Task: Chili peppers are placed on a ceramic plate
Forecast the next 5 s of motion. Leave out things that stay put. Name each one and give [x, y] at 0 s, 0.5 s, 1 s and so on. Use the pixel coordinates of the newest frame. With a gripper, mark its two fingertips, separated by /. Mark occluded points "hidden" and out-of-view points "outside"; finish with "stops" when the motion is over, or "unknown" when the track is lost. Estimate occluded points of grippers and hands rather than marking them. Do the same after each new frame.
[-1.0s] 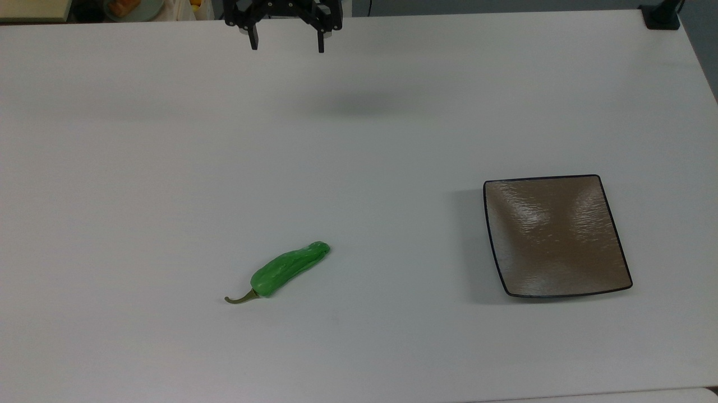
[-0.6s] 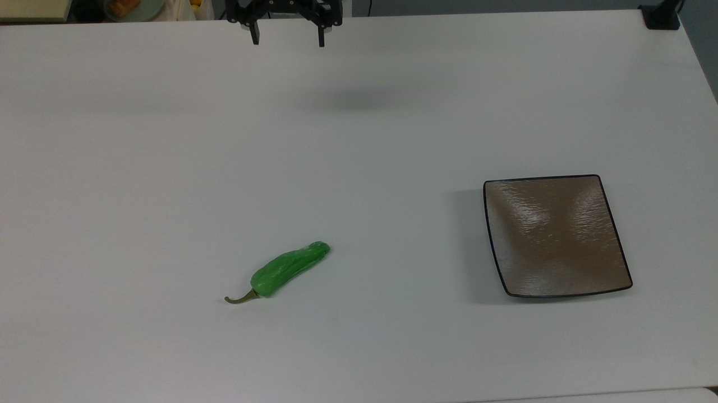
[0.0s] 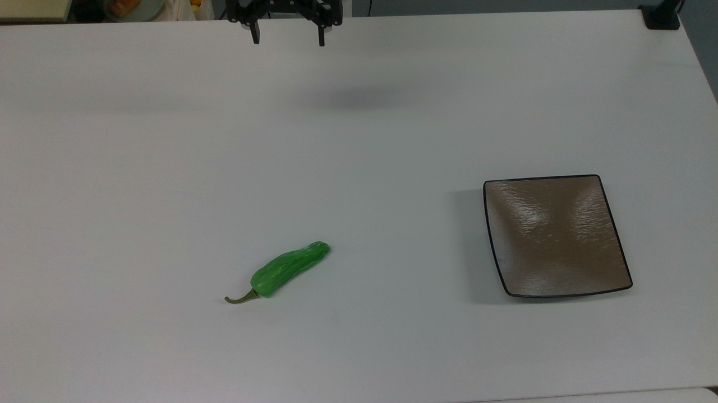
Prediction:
gripper: [260, 40]/[319, 43] [259, 40]/[318, 43] [252, 50]/[310, 58] [223, 91]/[277, 106] [222, 152]/[266, 175] [251, 210]/[285, 239] [262, 242]/[294, 273] [271, 252]/[301, 282] [280, 267]/[293, 280] [280, 270]/[292, 282] [283, 260]/[296, 271]

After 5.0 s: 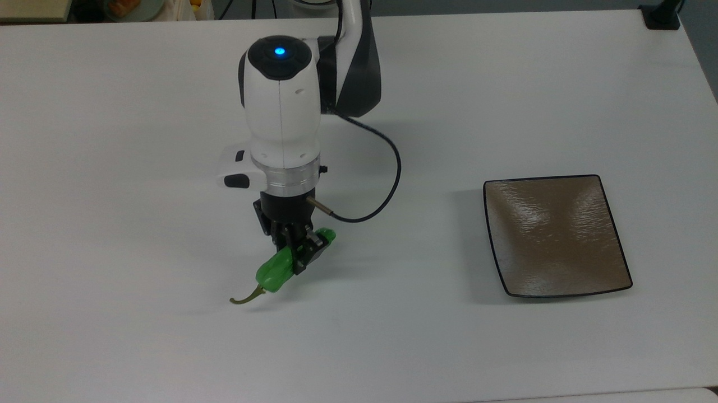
green chili pepper: [289, 262] [349, 226] [442, 216] [512, 220] [553, 235] [573, 247] [570, 244] stops
gripper: [284, 259]/[297, 270] [338, 223]/[355, 233] [434, 207]/[453, 214] [508, 218]/[529, 221] [550, 230]/[572, 231] [535, 230]/[591, 229] [510, 226]/[566, 230] [477, 182]/[532, 187] [428, 125]/[482, 126] [352, 100]/[406, 102] [303, 74]/[359, 78]

